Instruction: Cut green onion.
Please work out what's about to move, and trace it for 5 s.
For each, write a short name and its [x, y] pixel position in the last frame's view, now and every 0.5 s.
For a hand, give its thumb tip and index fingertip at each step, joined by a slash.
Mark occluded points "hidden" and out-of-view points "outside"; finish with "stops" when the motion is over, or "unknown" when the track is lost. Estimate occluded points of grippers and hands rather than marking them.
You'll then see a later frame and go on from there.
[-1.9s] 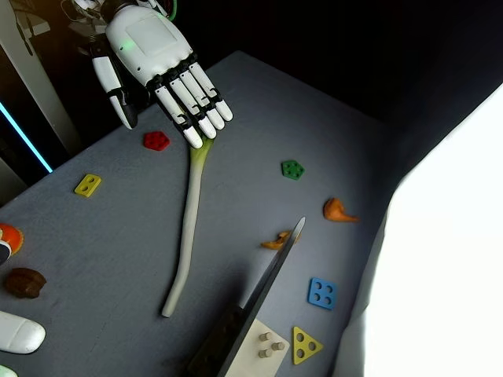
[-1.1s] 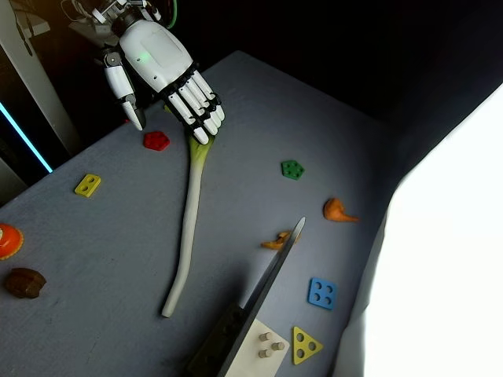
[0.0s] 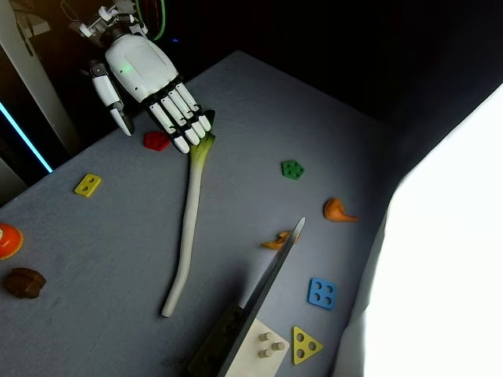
kitchen knife: [248, 316] [248, 316] [248, 316] [248, 316] [248, 316] [243, 316] [238, 314] [238, 308] [207, 290] [155, 271] [157, 241]
left robot hand: outside outside outside outside outside outside outside outside outside [20, 374]/[72, 375] [40, 321]/[96, 363]
right robot hand: [130, 135]/[186, 152] [129, 137]/[183, 153] [130, 140]/[182, 154] [137, 143]/[190, 156] [144, 146]/[197, 157] [142, 147]/[196, 159] [141, 149]/[194, 161] [140, 150]/[191, 163] [142, 155]/[193, 165] stops

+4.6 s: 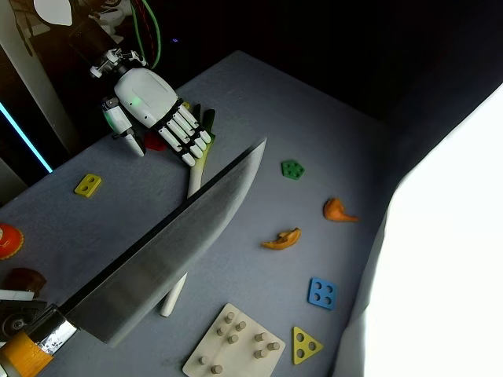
kitchen knife: [143, 267] [161, 234] [176, 218] [182, 221] [185, 233] [178, 234] [152, 258] [157, 256] [168, 260] [178, 263] [214, 278]
left robot hand: [20, 374]/[72, 375] [46, 308]/[101, 360] [78, 280]/[129, 325] [93, 281]/[139, 320] [101, 295]/[143, 328] [90, 298]/[137, 334] [53, 329]/[103, 371] [57, 324]/[105, 368] [47, 348]/[99, 372] [37, 372]/[92, 375] outside

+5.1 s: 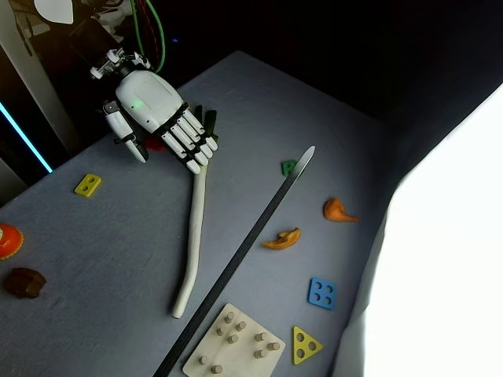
kitchen knife: [222, 281] [241, 290] [242, 297] [250, 306] [255, 309] [248, 309] [242, 308] [238, 311] stops
right robot hand: [145, 162]/[198, 173] [163, 159]/[219, 174] [160, 160]/[215, 185] [162, 158]/[218, 183] [162, 156]/[218, 182] [161, 156]/[217, 182] stops

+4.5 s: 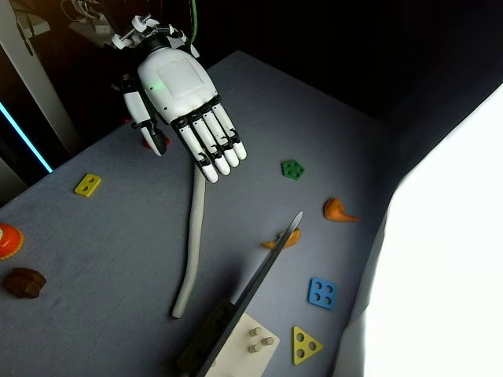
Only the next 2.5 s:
left robot hand: outside outside outside [66, 316]/[143, 362] [16, 250]/[67, 300] [26, 243]/[47, 301]
right robot hand: [160, 156]/[215, 181] [159, 155]/[214, 181] [158, 154]/[212, 181] [154, 153]/[210, 180] [145, 147]/[203, 172] [142, 145]/[196, 170]

